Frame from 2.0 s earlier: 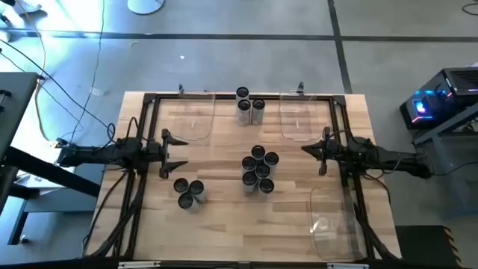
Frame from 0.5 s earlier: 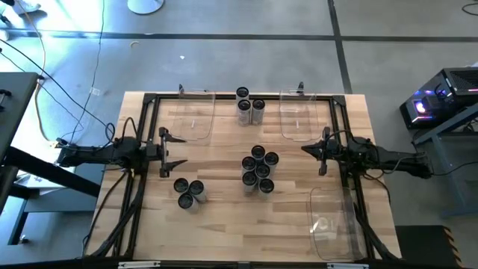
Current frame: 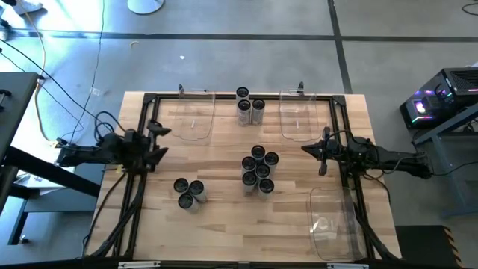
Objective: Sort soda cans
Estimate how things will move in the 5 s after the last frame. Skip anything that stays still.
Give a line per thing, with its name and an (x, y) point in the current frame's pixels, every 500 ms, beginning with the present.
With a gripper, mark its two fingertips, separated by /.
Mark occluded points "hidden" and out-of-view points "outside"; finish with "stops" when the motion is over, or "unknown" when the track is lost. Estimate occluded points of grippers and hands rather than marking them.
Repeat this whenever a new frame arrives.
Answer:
robot's left gripper: (171, 131)/(169, 149) (180, 121)/(183, 140) (213, 117)/(219, 135) (235, 120)/(237, 135) (240, 123)/(242, 140) (242, 110)/(246, 122) (238, 101)/(246, 114) stops

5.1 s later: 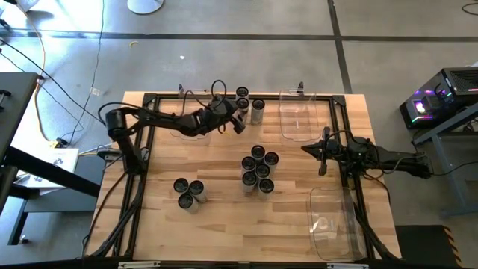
silver can with black top: (243, 111) (219, 113) (202, 117) (190, 122) (183, 126) (184, 131) stops
robot's left gripper: (239, 102)/(246, 111) (224, 103)/(231, 114) (180, 106)/(190, 114) (176, 115)/(186, 121) (179, 121)/(188, 126) (180, 123)/(191, 130) (182, 121)/(192, 129) (183, 111)/(194, 120) (196, 110)/(204, 123) (196, 112)/(204, 125) (198, 113)/(206, 126)
robot's right gripper: (301, 148)/(301, 148) (301, 148)/(301, 148) (301, 148)/(301, 148) (301, 148)/(301, 148) (301, 148)/(301, 148) (301, 148)/(301, 148) (301, 148)/(301, 148) (301, 148)/(301, 148) (301, 148)/(301, 148) (301, 148)/(301, 148) (312, 139)/(312, 139)

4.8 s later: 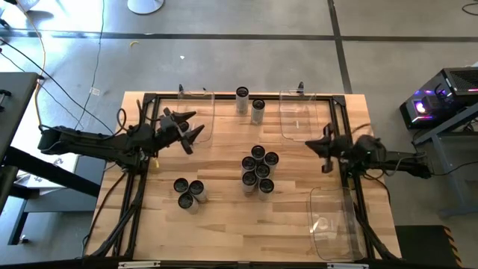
silver can with black top: (266, 190) (266, 190) (266, 190) (266, 190) (266, 190) (265, 190) (265, 189) (273, 184) (293, 173) (311, 134) (310, 125)
robot's left gripper: (197, 113)/(205, 125) (201, 114)/(208, 127) (204, 119)/(210, 132) (205, 122)/(211, 137) stops
robot's right gripper: (306, 142)/(306, 142) (296, 154)/(296, 154) (281, 183)/(281, 183) (275, 199)/(277, 188) (270, 195)/(276, 181) (263, 195)/(268, 180) (259, 193)/(265, 178) (265, 201)/(267, 190) (289, 182)/(293, 172) (308, 126)/(318, 117) (305, 120)/(315, 114)

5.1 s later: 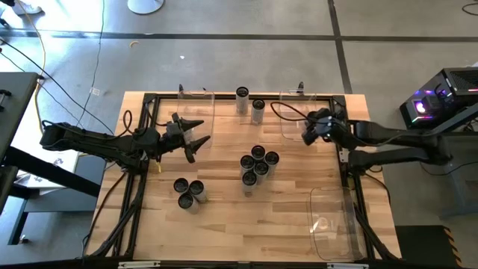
robot's right gripper: (306, 122)/(315, 116) (306, 127)/(315, 122) (306, 130)/(315, 124) (307, 126)/(319, 119) (307, 121)/(319, 113) (302, 126)/(313, 118) (302, 126)/(314, 118) (304, 127)/(317, 120) (305, 131)/(315, 124) (311, 131)/(321, 126) (316, 131)/(326, 126)

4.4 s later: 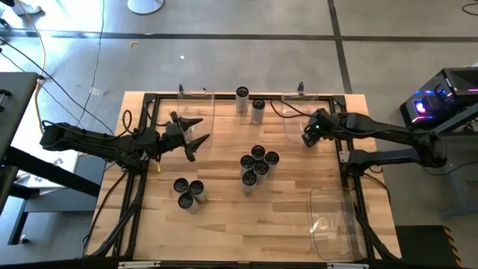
robot's right gripper: (310, 131)/(320, 126) (314, 130)/(324, 126) (314, 131)/(327, 125) (309, 126)/(321, 117) (298, 153)/(302, 140) (300, 149)/(302, 141) (298, 147)/(300, 142) (293, 141)/(293, 140) (288, 135)/(288, 135) (286, 135)/(288, 132) (287, 131)/(290, 124)

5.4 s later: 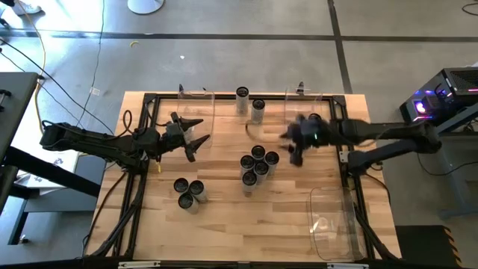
silver can with black top: (271, 163) (271, 163) (271, 163) (271, 163) (272, 163) (273, 163) (273, 163) (274, 163) (275, 162) (276, 162) (278, 154)
robot's right gripper: (278, 148)/(279, 140) (270, 168)/(271, 158) (269, 163)/(272, 149) (267, 163)/(270, 148) (272, 163)/(274, 148) (270, 166)/(272, 151) (273, 160)/(276, 145) (270, 164)/(273, 150) (276, 165)/(279, 150) (277, 165)/(279, 153) (279, 158)/(282, 147)

